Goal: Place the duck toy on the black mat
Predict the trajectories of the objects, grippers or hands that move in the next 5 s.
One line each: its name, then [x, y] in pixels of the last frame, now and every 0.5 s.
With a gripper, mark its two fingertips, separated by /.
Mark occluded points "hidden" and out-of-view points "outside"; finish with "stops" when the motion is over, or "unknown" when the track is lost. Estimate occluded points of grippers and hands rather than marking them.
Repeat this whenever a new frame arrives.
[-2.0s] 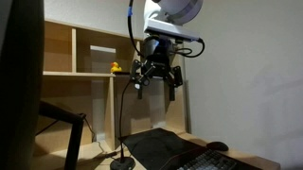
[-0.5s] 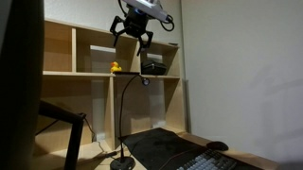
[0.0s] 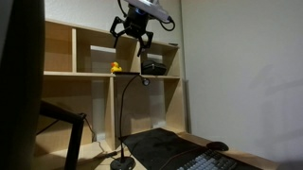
gripper: [137, 55]/[116, 47] [139, 53]/[123, 45] [136, 53]/[121, 45] [126, 51]/[111, 43] [127, 57]/[113, 50] [121, 60]/[107, 53] [123, 60]/[109, 56] [128, 60]/[114, 59] [131, 58]/[117, 56] [124, 64]/[110, 60] [122, 65]/[108, 61]

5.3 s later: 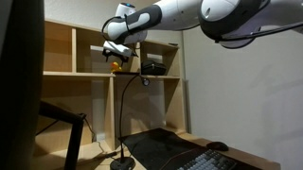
gripper: [121, 65]/[108, 61] [122, 64]/[110, 62] [121, 66]/[115, 65] [120, 58]/[120, 58] [133, 55]/[128, 54] [131, 59]/[119, 55] [125, 62]/[112, 58] [126, 65]/[112, 61] [126, 67]/[113, 64] [127, 68]/[114, 66] [124, 68]/[118, 67]

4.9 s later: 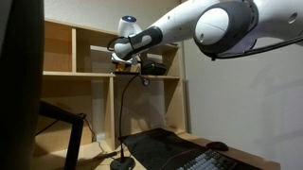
yellow rubber duck: [120, 68] [118, 64] [124, 54] [140, 48] [159, 56] [174, 72] [181, 83] [188, 93] [193, 99] stops
gripper: [125, 68]/[117, 67] [121, 63]/[117, 62] [126, 52]/[122, 51] [142, 48]/[138, 47] [164, 57]/[160, 56] [179, 76]/[176, 75] [195, 99]/[192, 99] [195, 99]/[192, 99] [196, 99]/[192, 99] stops

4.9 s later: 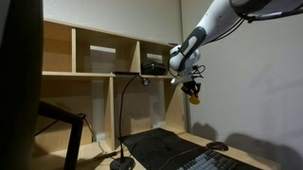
yellow rubber duck: [194, 99] [186, 99] [182, 99] [179, 96] [183, 116] [183, 127] [182, 135] [182, 137] [182, 140] stops
gripper: [197, 98]/[194, 99] [190, 100]/[186, 100] [184, 98]/[180, 98] [182, 96]/[179, 96] [184, 115]/[181, 115] [186, 120]/[182, 120] [185, 135]/[181, 134] [185, 137]/[181, 137] [184, 141]/[180, 140] [183, 143]/[172, 141] [182, 144]/[169, 141]

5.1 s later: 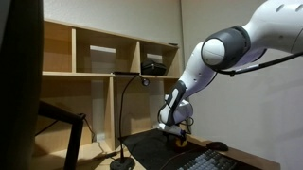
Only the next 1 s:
gripper: [181, 144]/[169, 141] [179, 144]/[167, 140] [171, 138]/[159, 133]

